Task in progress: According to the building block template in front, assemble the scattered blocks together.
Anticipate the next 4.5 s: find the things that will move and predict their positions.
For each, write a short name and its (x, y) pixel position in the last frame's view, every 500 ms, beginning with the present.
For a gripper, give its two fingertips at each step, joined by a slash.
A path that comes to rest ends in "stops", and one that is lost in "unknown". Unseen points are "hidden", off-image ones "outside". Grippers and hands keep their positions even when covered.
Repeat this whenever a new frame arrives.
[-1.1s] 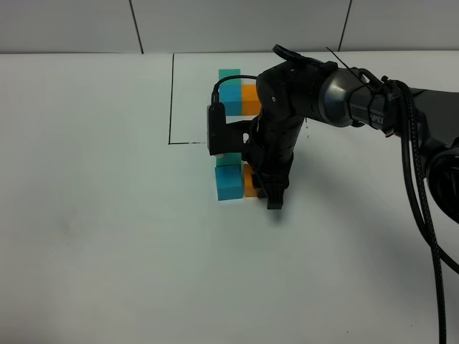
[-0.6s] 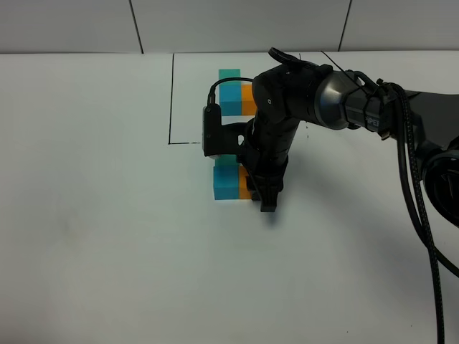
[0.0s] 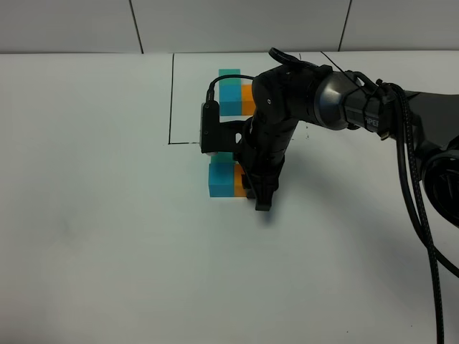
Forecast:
black robot gripper: (253, 197)/(254, 174) (251, 204)/(253, 168) (268, 156)/(272, 131) (383, 130)/(386, 107) outside outside outside outside outside outside

